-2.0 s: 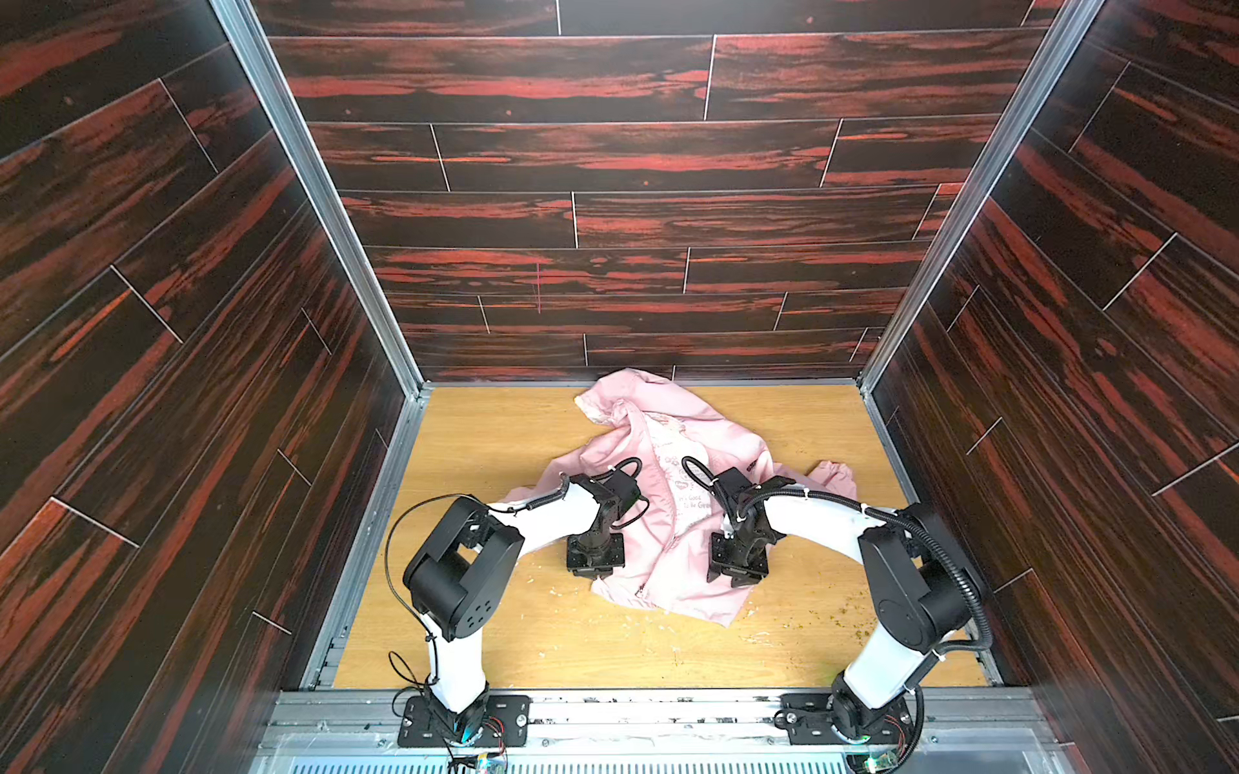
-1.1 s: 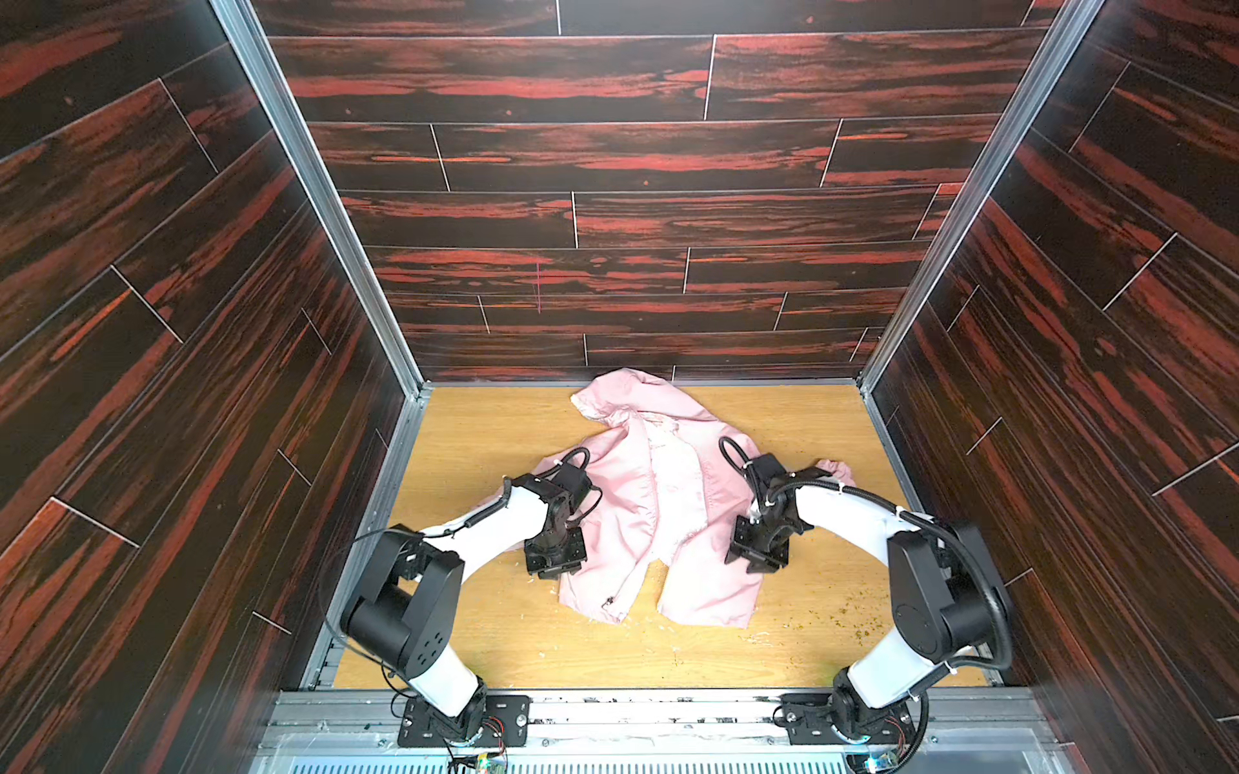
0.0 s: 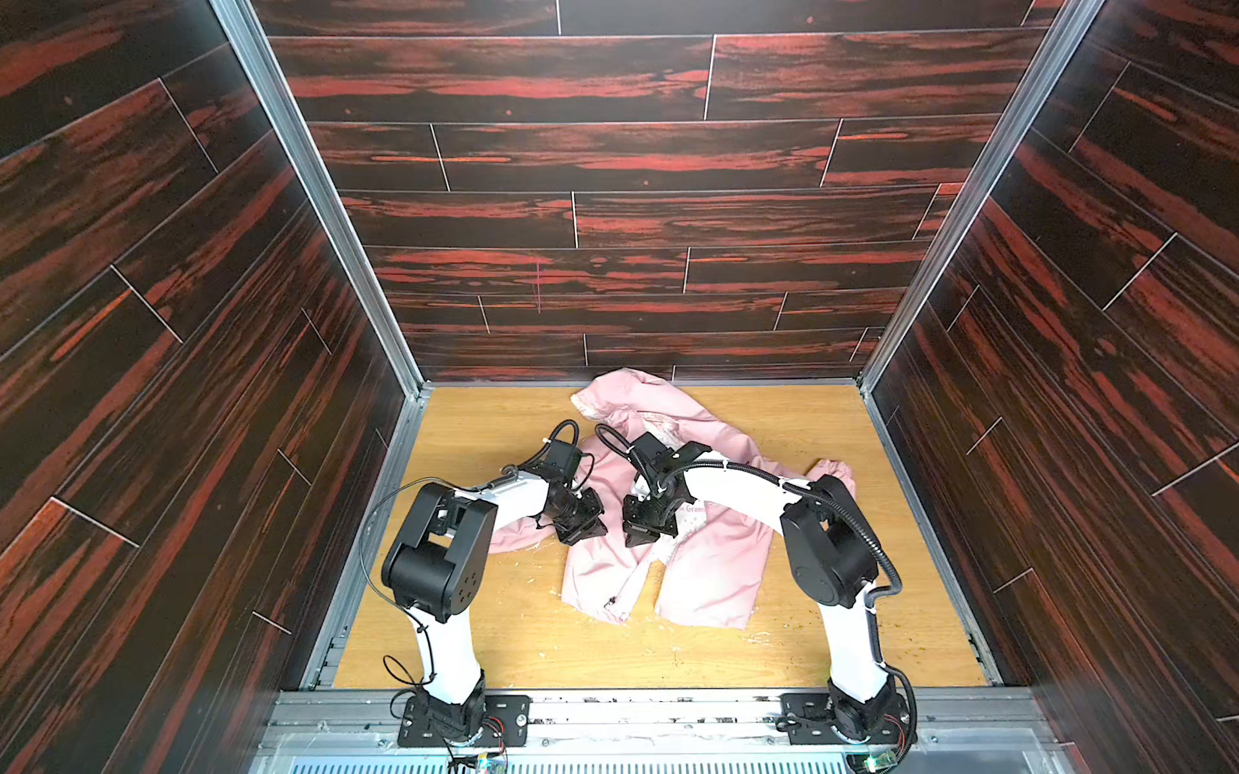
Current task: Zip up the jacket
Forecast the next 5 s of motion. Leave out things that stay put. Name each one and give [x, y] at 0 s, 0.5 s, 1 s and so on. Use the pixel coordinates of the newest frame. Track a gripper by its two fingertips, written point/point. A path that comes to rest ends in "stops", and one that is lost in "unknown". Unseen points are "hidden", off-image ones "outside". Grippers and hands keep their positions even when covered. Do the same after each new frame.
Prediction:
robot's left gripper: [606, 531]/[606, 531] [603, 530]/[603, 530] [601, 528]/[601, 528] [596, 522]/[597, 521] [580, 512]/[591, 502] [599, 567]/[620, 553] [613, 550]/[613, 550] [611, 523]/[611, 522] [614, 517]/[614, 516] [622, 509]/[622, 509] [607, 509]/[613, 503]
robot's right gripper: [628, 540]/[629, 541] [650, 571]/[650, 571] [678, 598]/[680, 599] [668, 585]/[684, 588] [651, 541]/[665, 547] [651, 547]/[666, 554] [648, 541]/[658, 546] [640, 541]/[657, 553] [638, 547]/[653, 565] [625, 548]/[635, 561] [623, 514]/[623, 514]

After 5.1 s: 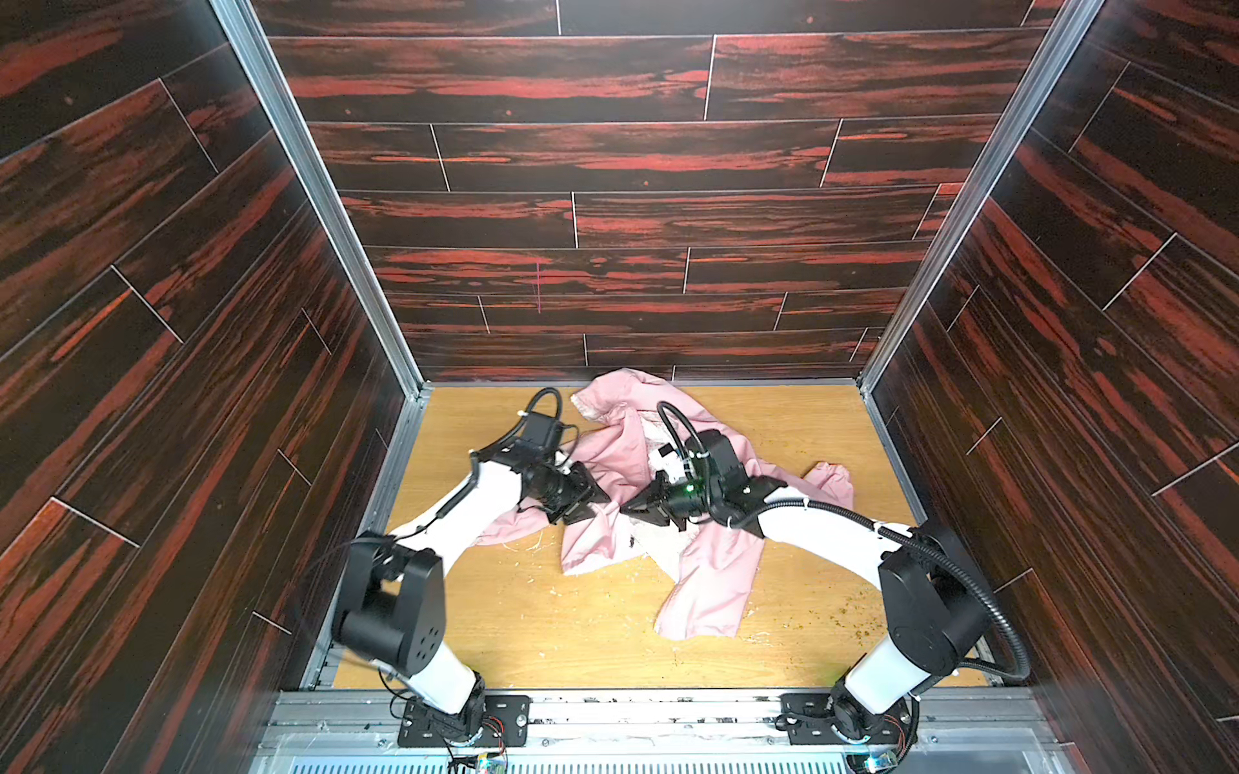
robot's left gripper: [595, 513]/[609, 500] [562, 537]/[578, 509] [593, 568]/[612, 540] [627, 539]/[645, 513] [622, 526]/[637, 501] [627, 516]/[637, 500] [636, 515]/[639, 510] [633, 508]/[633, 507] [647, 485]/[647, 485] [655, 484]/[655, 483] [656, 477]/[656, 477]
robot's right gripper: [622, 507]/[622, 507] [631, 494]/[631, 494] [630, 496]/[630, 497] [633, 479]/[634, 480] [633, 488]/[633, 489] [635, 488]/[635, 489] [637, 489]/[637, 489] [652, 474]/[664, 492] [668, 488]/[672, 506] [664, 485]/[666, 500] [656, 483]/[658, 493]

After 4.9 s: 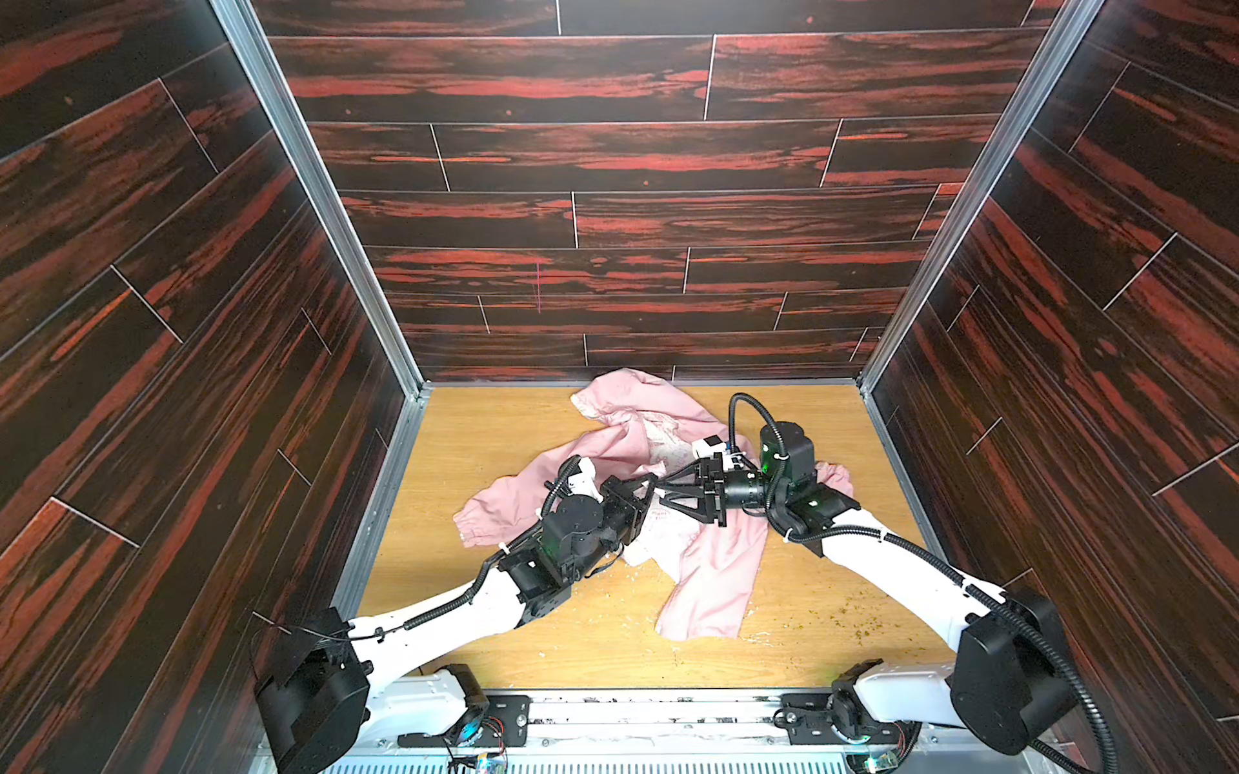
robot's left gripper: [656, 478]/[656, 478] [653, 476]/[653, 475] [647, 480]/[647, 480] [646, 484]/[647, 483] [648, 485]/[648, 485] [650, 486]/[650, 486] [652, 487]/[652, 487] [643, 506]/[648, 483] [630, 528]/[634, 503] [579, 499]/[579, 499] [549, 498]/[549, 498]
robot's right gripper: [658, 483]/[661, 497] [656, 483]/[656, 486] [658, 476]/[661, 490] [659, 469]/[662, 476] [659, 475]/[663, 484] [657, 475]/[660, 484] [656, 478]/[657, 479] [655, 479]/[655, 481] [654, 467]/[654, 468] [653, 468]/[653, 469] [629, 496]/[630, 497]

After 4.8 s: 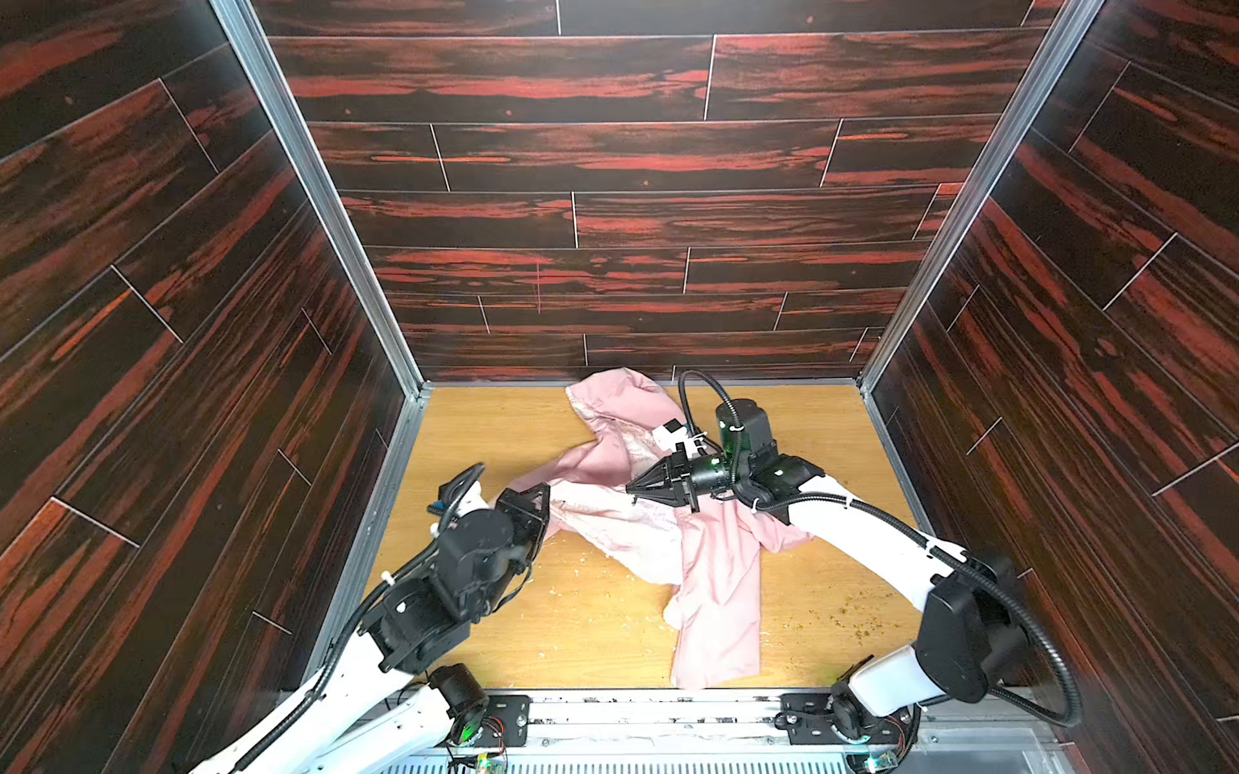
robot's left gripper: [547, 488]/[548, 488] [563, 545]/[579, 513] [613, 545]/[626, 502] [572, 556]/[578, 510] [626, 536]/[639, 490] [623, 533]/[636, 506] [638, 514]/[648, 496] [651, 510]/[655, 502] [651, 512]/[652, 511] [643, 519]/[643, 518] [656, 512]/[657, 510]
robot's right gripper: [628, 489]/[629, 490] [631, 509]/[631, 510] [631, 510]/[632, 511] [638, 491]/[638, 492] [639, 493]/[640, 494] [643, 498]/[644, 499] [647, 507]/[648, 508] [650, 506]/[651, 507] [654, 501]/[659, 509] [666, 496]/[671, 508] [668, 495]/[670, 500]

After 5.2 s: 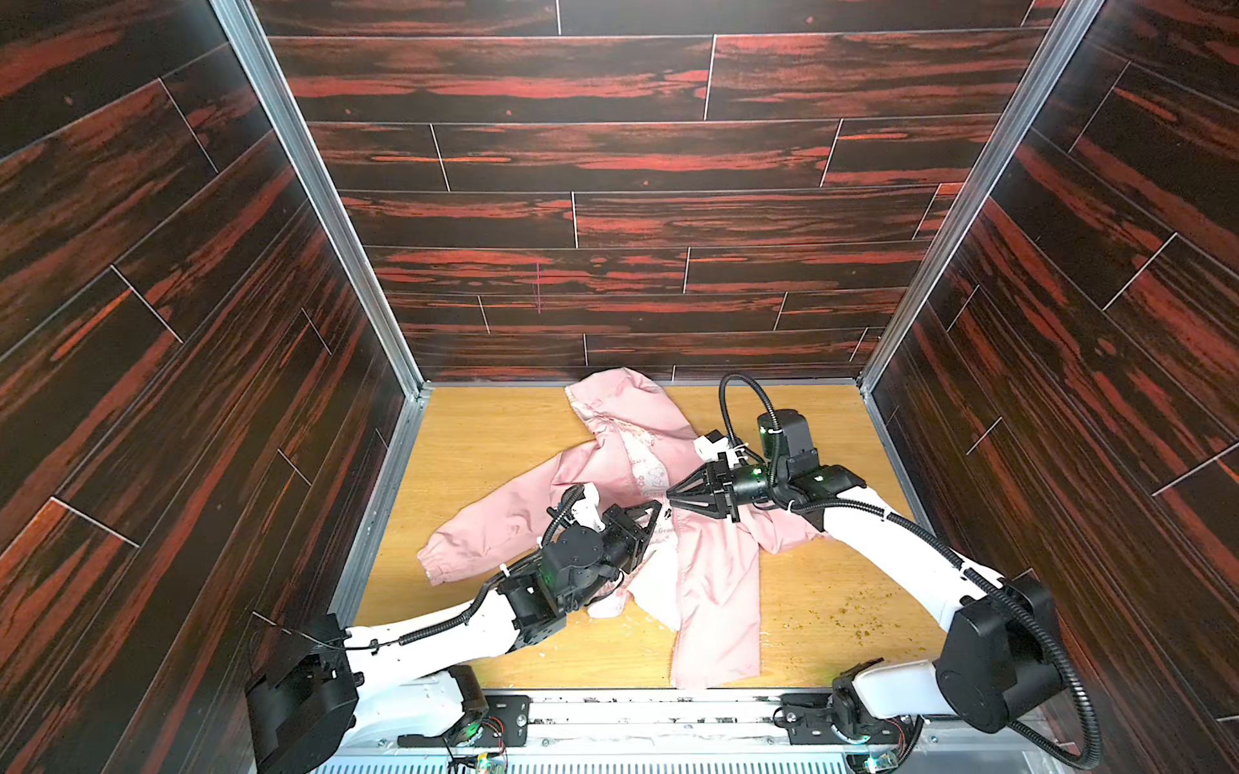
pink hooded jacket: [643, 519] [643, 519] [643, 519] [643, 519] [643, 519] [643, 519] [643, 519] [643, 519] [643, 519] [639, 511] [633, 493]
robot's left gripper: [660, 507]/[660, 506] [666, 501]/[666, 500] [666, 497]/[667, 496] [666, 496]/[667, 495] [668, 495]/[668, 493] [669, 493]/[669, 492] [667, 497]/[667, 496] [651, 511]/[651, 510] [634, 509]/[634, 508] stops
robot's right gripper: [668, 495]/[671, 501] [669, 496]/[671, 500] [671, 496]/[672, 499] [668, 501]/[670, 506] [669, 502]/[671, 505] [668, 506]/[677, 521] [701, 505]/[723, 524] [708, 606]/[731, 620] [680, 629]/[711, 634] [710, 569]/[711, 569] [699, 454]/[699, 454]

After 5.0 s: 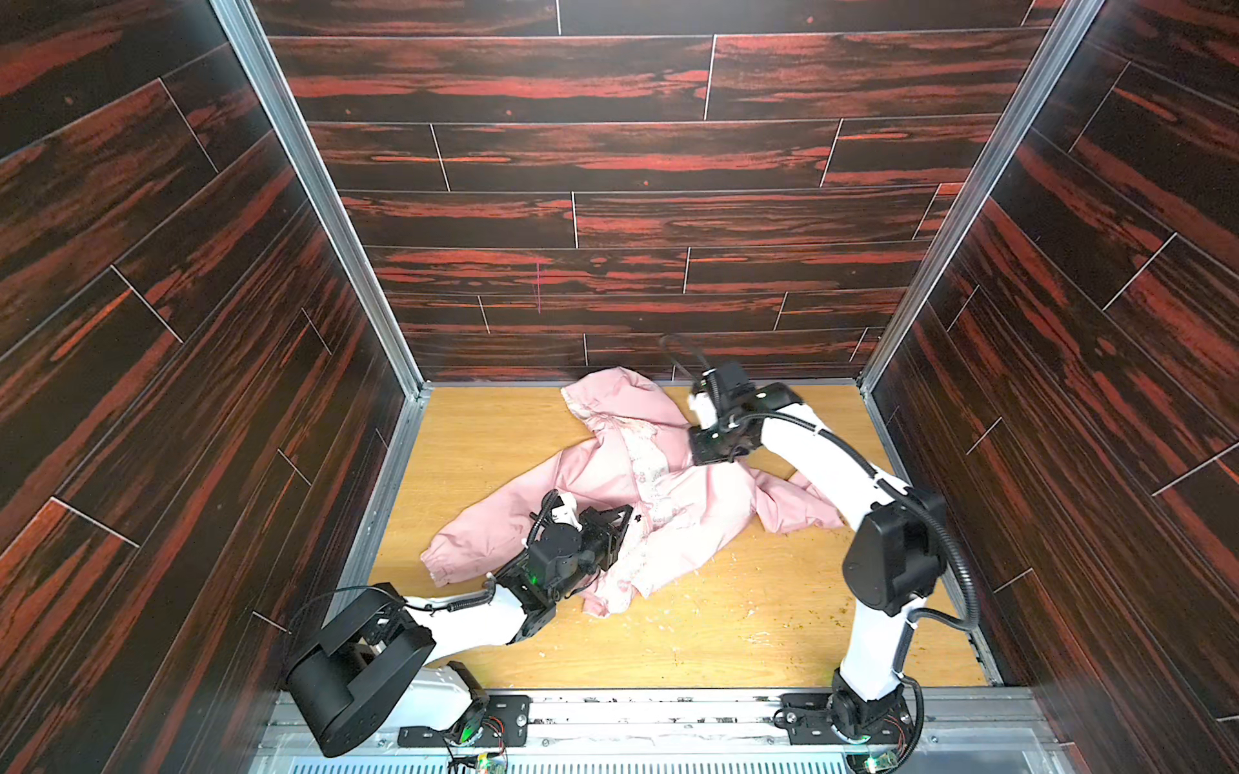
robot's right gripper: [699, 454]/[699, 454] [672, 543]/[696, 537] [687, 518]/[721, 525] [714, 509]/[748, 533] [658, 538]/[671, 560] [629, 553]/[638, 575] [634, 555]/[640, 577] [636, 561]/[641, 585] [642, 564]/[645, 575] [660, 559]/[660, 560] [667, 516]/[667, 516]

